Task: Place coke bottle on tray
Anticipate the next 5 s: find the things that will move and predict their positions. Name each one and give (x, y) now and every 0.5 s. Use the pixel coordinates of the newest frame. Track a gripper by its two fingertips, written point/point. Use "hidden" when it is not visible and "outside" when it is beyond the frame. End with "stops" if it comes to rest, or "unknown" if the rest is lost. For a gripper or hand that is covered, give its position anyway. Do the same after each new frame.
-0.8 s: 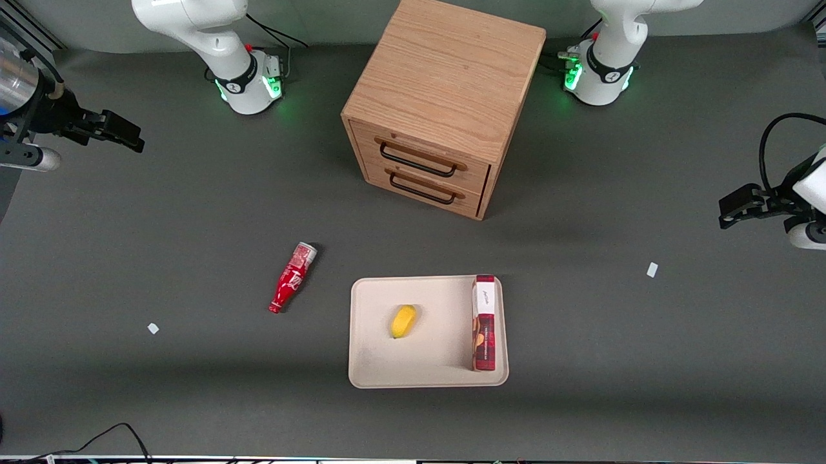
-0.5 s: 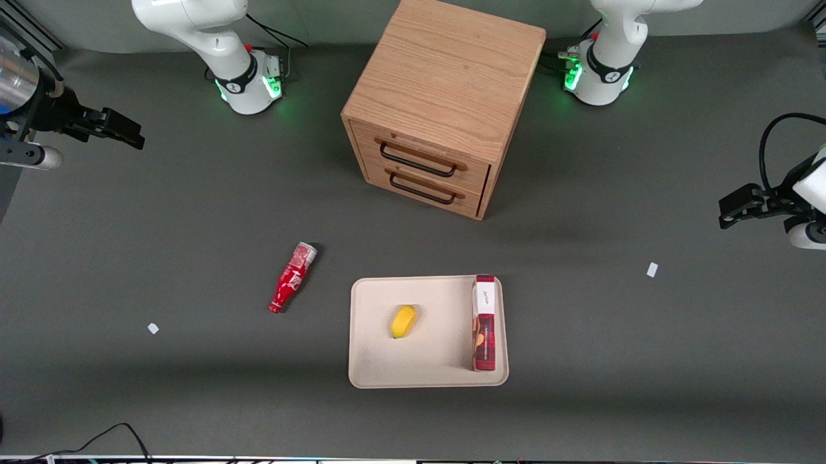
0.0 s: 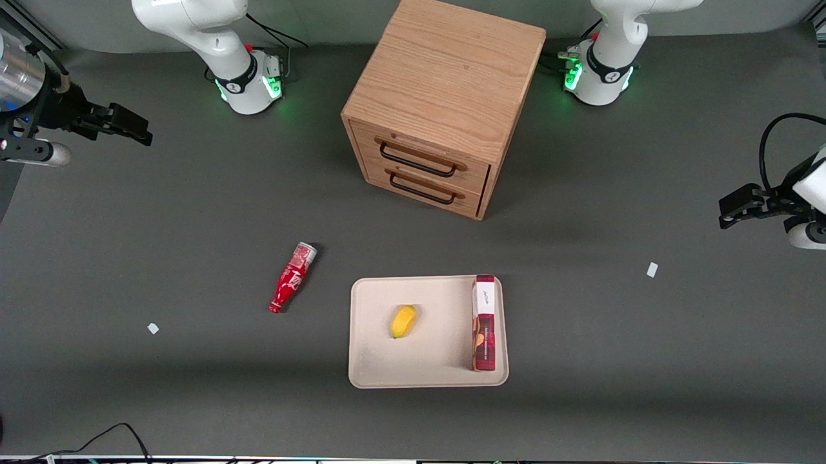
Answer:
red coke bottle: (293, 276) (293, 276) (293, 276) (292, 275) (288, 270) (283, 265) (298, 272) (369, 312) (371, 315) stops
left gripper: (150, 142)/(147, 126) (241, 231)/(243, 222) (275, 265)/(277, 255) (302, 289)/(304, 279) (300, 280)/(303, 269) (299, 270)/(302, 259) (314, 275)/(318, 264) (377, 324)/(382, 313) (378, 327)/(383, 317) (380, 330)/(384, 320) (355, 310)/(358, 299)

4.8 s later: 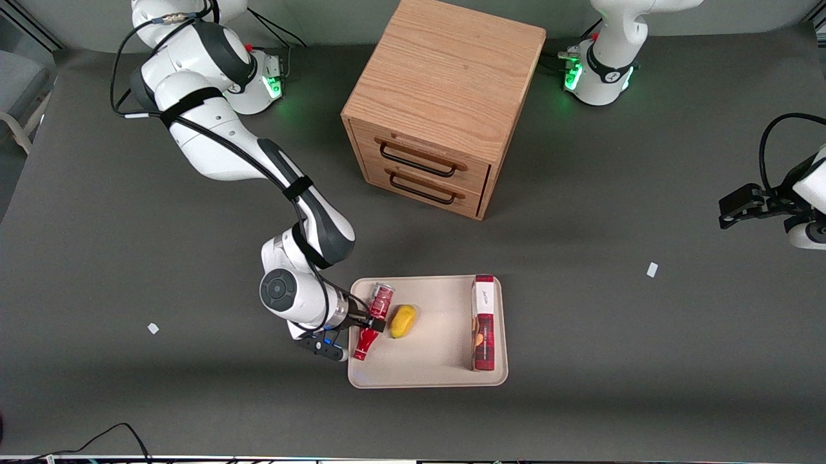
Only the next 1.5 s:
left gripper: (381, 333)/(385, 322) (304, 266)/(306, 254) (228, 200)/(227, 185) (167, 147)/(164, 130)

